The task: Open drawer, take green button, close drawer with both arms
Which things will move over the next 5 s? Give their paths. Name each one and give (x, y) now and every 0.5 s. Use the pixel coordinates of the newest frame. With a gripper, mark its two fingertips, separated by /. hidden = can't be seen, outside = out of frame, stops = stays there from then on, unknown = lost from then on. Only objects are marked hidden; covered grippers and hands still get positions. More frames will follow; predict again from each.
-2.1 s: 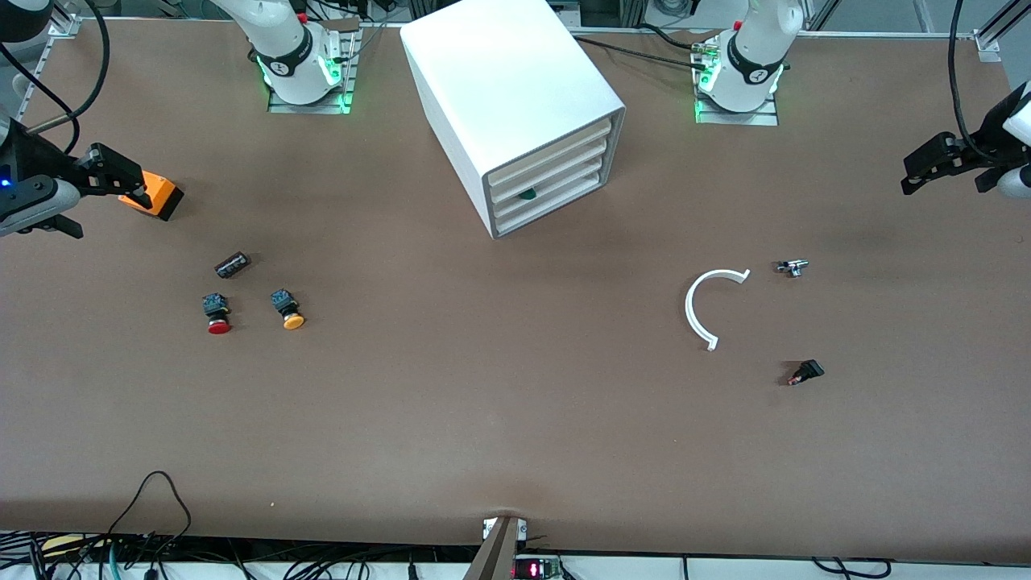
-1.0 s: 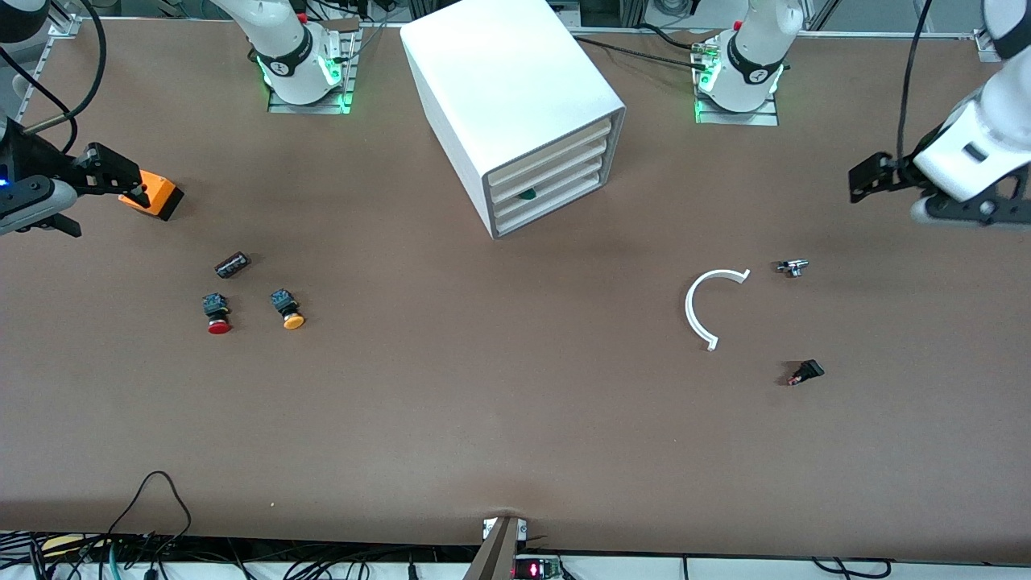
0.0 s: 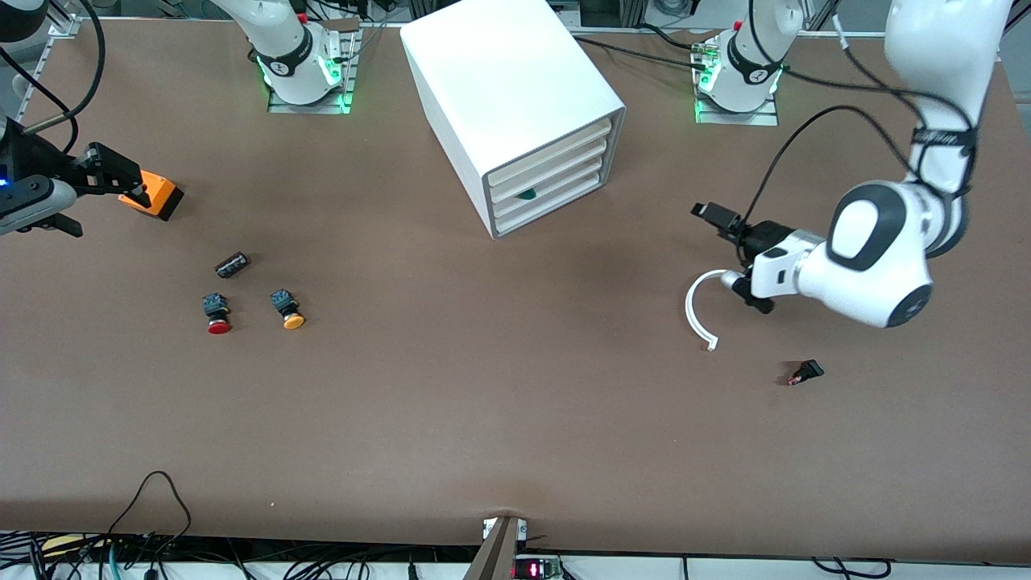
green push button: (528, 187) (528, 187) (528, 187) (528, 187) (528, 187) (528, 187) (528, 187) (528, 188) (533, 196) (542, 208) (549, 219)
white drawer: (532, 163) (532, 163) (532, 163) (532, 163) (532, 163) (532, 163) (532, 163) (532, 164) (536, 172) (544, 185) (551, 197)
robot's left gripper: (694, 209)/(719, 230) (633, 200)/(643, 215) (593, 187)/(598, 203) (577, 189)/(578, 204) (565, 182)/(565, 196) (550, 176)/(550, 189) (549, 180)/(549, 183) (549, 180)/(549, 184) (554, 191)/(554, 194) (562, 209)/(562, 212) (569, 222)/(569, 225)
robot's right gripper: (82, 230)/(145, 204) (73, 228)/(136, 206) (81, 223)/(145, 211) (80, 228)/(141, 219) (80, 228)/(142, 219) (80, 228)/(142, 219) (80, 229)/(142, 219) (81, 229)/(142, 220) (90, 234)/(150, 224) (102, 237)/(162, 226) (135, 243)/(194, 226)

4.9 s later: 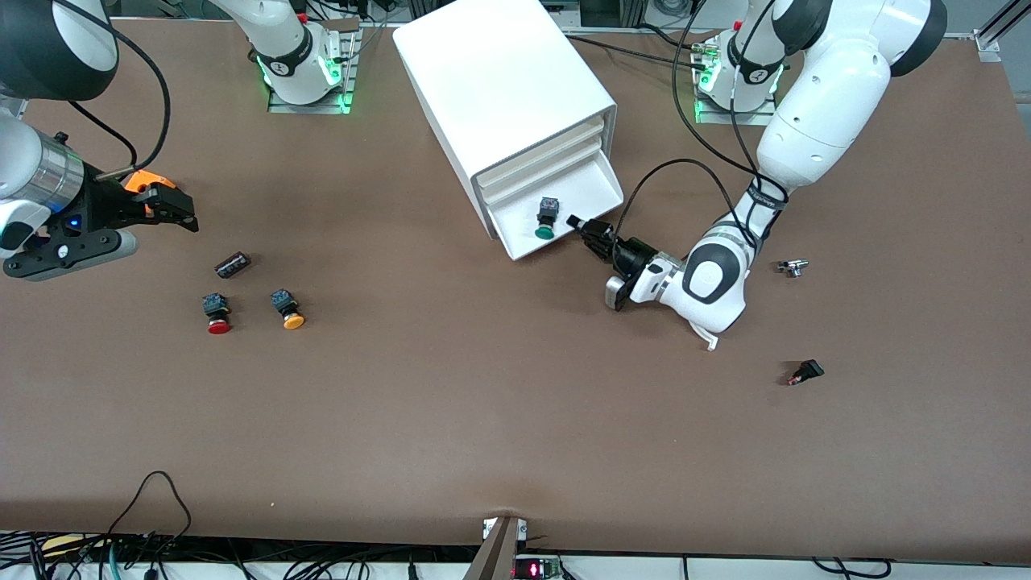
green push button: (548, 217) (553, 222) (553, 222) (553, 222) hidden hidden hidden hidden hidden hidden (383, 298)
robot's left gripper: (567, 220)/(568, 222) (578, 229)/(581, 237) (632, 247)/(645, 259) (716, 250)/(746, 268) (775, 251)/(821, 274) (817, 252)/(876, 263) (825, 245)/(886, 251) (789, 245)/(846, 237) (737, 249)/(792, 235) (682, 278)/(730, 263) (603, 280)/(644, 263)
robot's right gripper: (133, 243)/(192, 226) (163, 246)/(221, 226) (268, 261)/(322, 241) (438, 263)/(491, 254) (513, 248)/(562, 241) (529, 241)/(574, 237) (532, 236)/(575, 231) (536, 232)/(571, 229) (545, 234)/(560, 233) (514, 258)/(531, 256) (386, 299)/(403, 293)

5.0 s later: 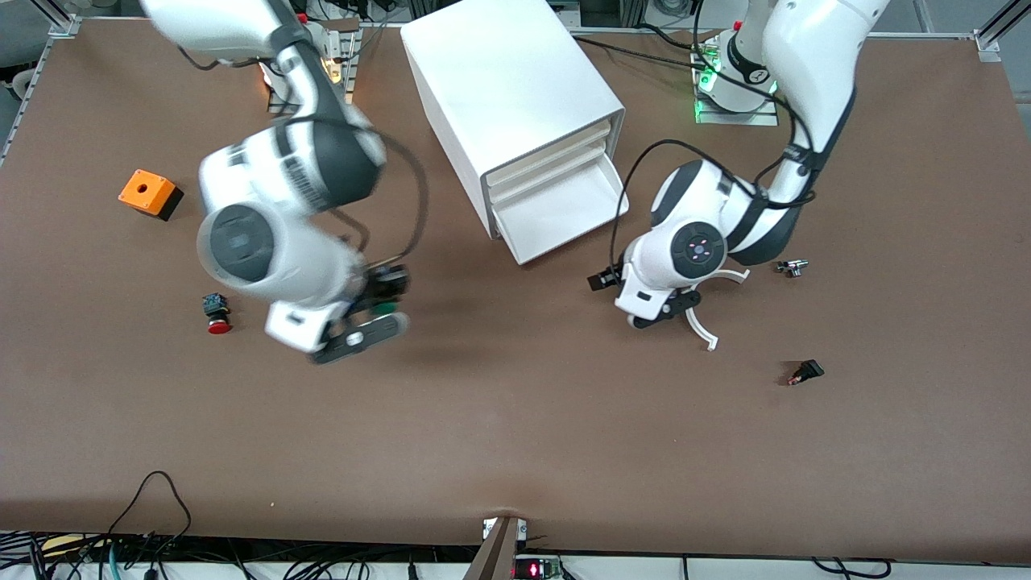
green push button: (383, 298) (268, 334) (249, 358) stops
white drawer: (554, 200) (554, 200) (548, 189) (538, 173) (532, 164) stops
robot's left gripper: (601, 279)/(641, 262) (577, 273)/(614, 256) (553, 243)/(589, 227) (541, 224)/(578, 209) (535, 213)/(572, 198) (530, 206)/(567, 189) (532, 216)/(568, 199) (581, 264)/(622, 248) (678, 276)/(725, 268) (796, 256)/(848, 249) (845, 219)/(904, 210)
robot's right gripper: (378, 302)/(396, 295) (259, 341)/(276, 332) (244, 367)/(260, 358) (237, 376)/(251, 368) (236, 370)/(255, 360) (196, 360)/(241, 336) (141, 290)/(195, 262) (121, 239)/(180, 212) (127, 220)/(190, 199) (120, 219)/(184, 198) (117, 221)/(182, 203)

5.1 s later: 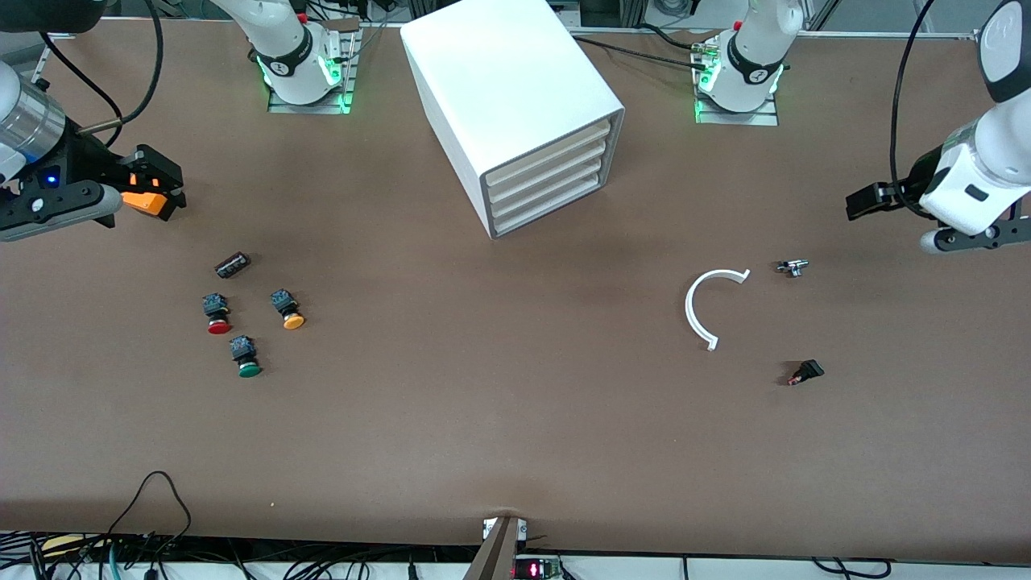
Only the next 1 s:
robot's left gripper: (849, 215)/(909, 206) (871, 187)/(935, 179) (879, 195)/(942, 189)

